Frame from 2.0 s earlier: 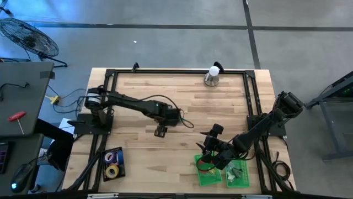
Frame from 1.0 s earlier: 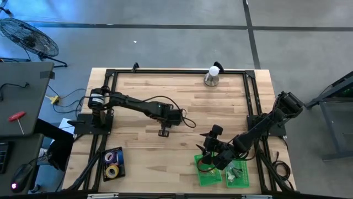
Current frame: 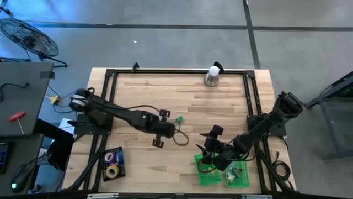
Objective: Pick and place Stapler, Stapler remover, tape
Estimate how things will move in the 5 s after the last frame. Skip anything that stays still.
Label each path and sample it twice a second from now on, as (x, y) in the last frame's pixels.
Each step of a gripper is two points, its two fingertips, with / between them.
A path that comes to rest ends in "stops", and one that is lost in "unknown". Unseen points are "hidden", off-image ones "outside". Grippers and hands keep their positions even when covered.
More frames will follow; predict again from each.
silver staple remover: hidden (185, 149) (182, 153) (178, 156) (176, 158) (174, 158) (173, 158) (173, 158) (174, 156) (194, 153) (195, 142)
robot's left gripper: (169, 129)/(169, 129) (183, 153)/(183, 153) (176, 158)/(176, 158) (174, 163)/(174, 163) (174, 162)/(174, 162) (174, 163)/(174, 163) (173, 163)/(173, 163) (174, 163)/(174, 163) (177, 162)/(177, 164) (176, 140)/(176, 143) (167, 132)/(167, 135)
robot's right gripper: (196, 145)/(199, 135) (193, 145)/(197, 135) (193, 173)/(191, 161) (187, 166)/(187, 158) (178, 166)/(178, 161) (175, 159)/(175, 154) (175, 159)/(175, 157) (175, 158)/(175, 157) (176, 158)/(175, 157) (196, 153)/(197, 152) (211, 156)/(212, 155)

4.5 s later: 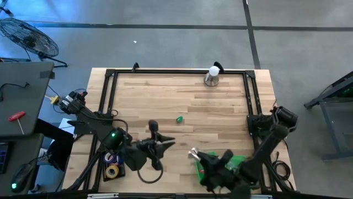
silver staple remover: (194, 153) (195, 142) (196, 130) hidden hidden hidden hidden (233, 172) stops
robot's left gripper: (176, 140)/(176, 143) (167, 132)/(167, 135) (162, 132)/(163, 134) (160, 131)/(160, 133) (155, 131)/(156, 134) (153, 128)/(154, 131) (155, 120)/(156, 123) (149, 124)/(149, 127) (136, 121)/(136, 124) (136, 115)/(136, 118) (137, 114)/(137, 117)
robot's right gripper: (196, 153)/(197, 152) (211, 156)/(212, 155) (208, 126)/(209, 125) (215, 126)/(216, 125) (235, 169)/(236, 168) (234, 176)/(239, 172) (209, 159)/(212, 150) (193, 124)/(193, 118) (178, 114)/(176, 108) (179, 119)/(177, 113) (182, 122)/(180, 117)

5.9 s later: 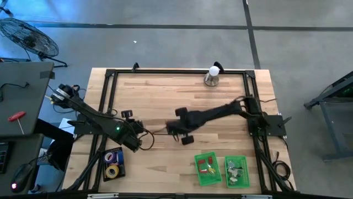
robot's left gripper: (137, 122)/(137, 125) (140, 128)/(141, 131) (149, 130)/(148, 133) (152, 127)/(152, 130) (157, 118)/(157, 120) (155, 91)/(155, 91) (126, 73)/(126, 73) (113, 86)/(113, 86) (129, 107)/(129, 107) (137, 116)/(137, 116) (138, 125)/(138, 125)
robot's right gripper: (180, 127)/(180, 126) (196, 157)/(196, 155) (208, 165)/(209, 164) (203, 163)/(208, 155) (190, 148)/(192, 138) (175, 125)/(175, 125) (222, 92)/(222, 92) (239, 101)/(239, 101) (224, 120)/(224, 120) (220, 124)/(220, 124) (218, 119)/(218, 119)

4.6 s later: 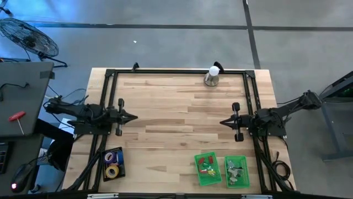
robot's left gripper: (138, 118)/(138, 118) (138, 126)/(138, 126) (137, 130)/(137, 130) (137, 130)/(137, 130) (137, 131)/(137, 131) (137, 129)/(137, 129) (138, 123)/(138, 123) stops
robot's right gripper: (220, 123)/(220, 123) (218, 118)/(218, 118) (218, 116)/(218, 116) (221, 114)/(221, 114) (222, 108)/(222, 108) stops

